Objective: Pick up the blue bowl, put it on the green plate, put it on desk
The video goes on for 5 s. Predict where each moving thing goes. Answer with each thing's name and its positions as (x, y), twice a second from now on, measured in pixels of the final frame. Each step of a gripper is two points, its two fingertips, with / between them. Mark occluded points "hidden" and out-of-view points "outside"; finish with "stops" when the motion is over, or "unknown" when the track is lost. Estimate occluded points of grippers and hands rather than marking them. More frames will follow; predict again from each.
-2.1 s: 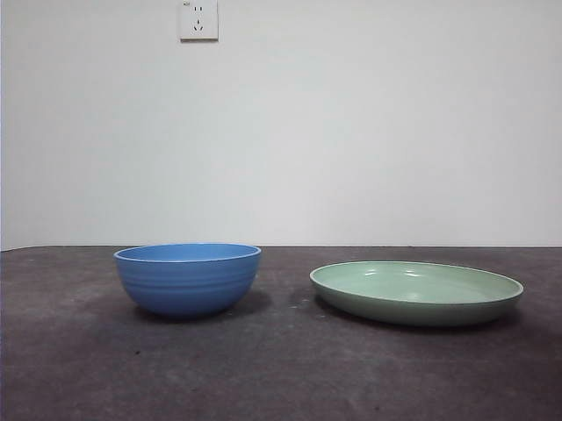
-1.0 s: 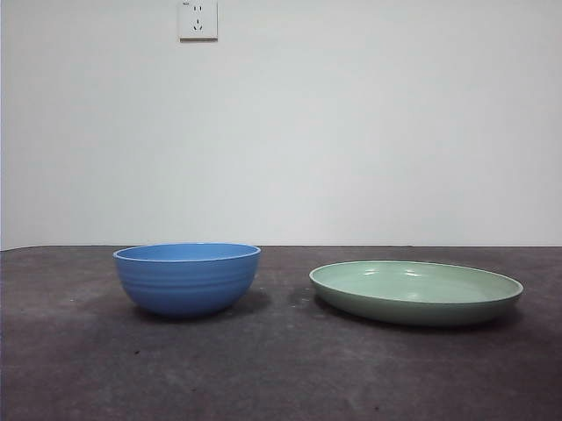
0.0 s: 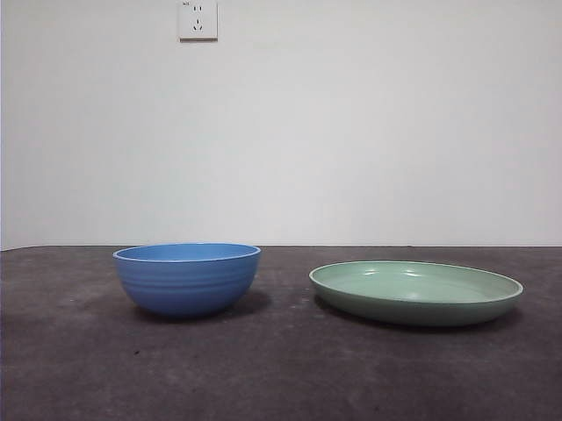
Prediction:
blue bowl: (187, 280) (187, 280) (187, 280) (187, 280) (187, 280) (187, 280) (187, 280) (187, 280) (188, 280) (189, 278) (203, 231)
left gripper: outside outside outside outside outside (51, 92)/(120, 42) (89, 180)/(161, 159) (101, 248)/(169, 236) (112, 267)/(159, 259) (124, 267)/(139, 265) (140, 220)/(153, 220)

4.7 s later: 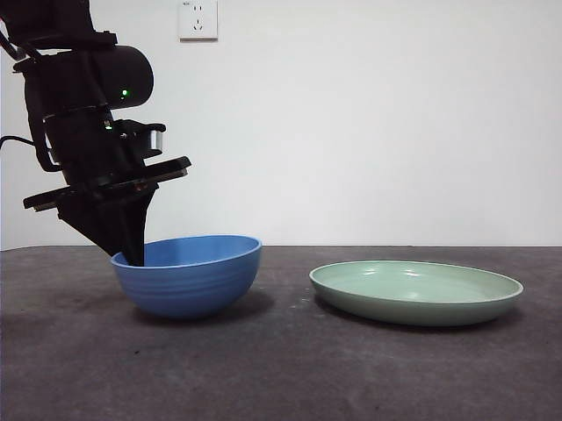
blue bowl: (187, 276) (215, 202) (296, 131) (371, 178) (401, 236) (405, 263) (410, 269) stops
left gripper: (125, 266)/(138, 267) (151, 192)/(163, 190) (230, 131)/(241, 126) (304, 179)/(314, 174) (335, 232)/(345, 228) (340, 261)/(351, 255) (331, 265)/(357, 255) (296, 183)/(331, 168) (218, 48)/(250, 32) (115, 12)/(141, 0) outside

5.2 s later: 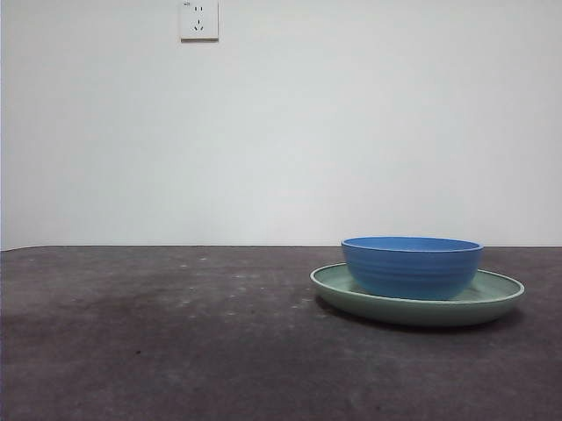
blue bowl: (412, 270) (412, 270) (412, 270) (411, 270) (404, 267) (373, 223) (308, 207) (263, 233) (260, 262) (259, 271) (259, 271)
green plate: (418, 294) (418, 294) (418, 294) (418, 294) (411, 292) (377, 249) (308, 233) (262, 260) (260, 287) (260, 296) (260, 296)
right gripper: outside (530, 129)/(560, 147) (491, 263)/(535, 279) (500, 288)/(519, 292) (491, 280)/(504, 282) (456, 237)/(467, 239) (392, 225)/(403, 228) (349, 241)/(365, 247) (345, 247)/(372, 263) (379, 154)/(411, 175) (441, 37)/(469, 72)

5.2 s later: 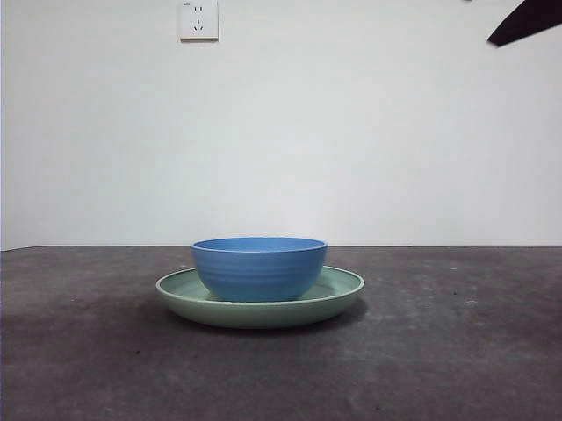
right gripper: (465, 0)/(491, 43) (474, 0)/(503, 23) (467, 0)/(496, 8) stops

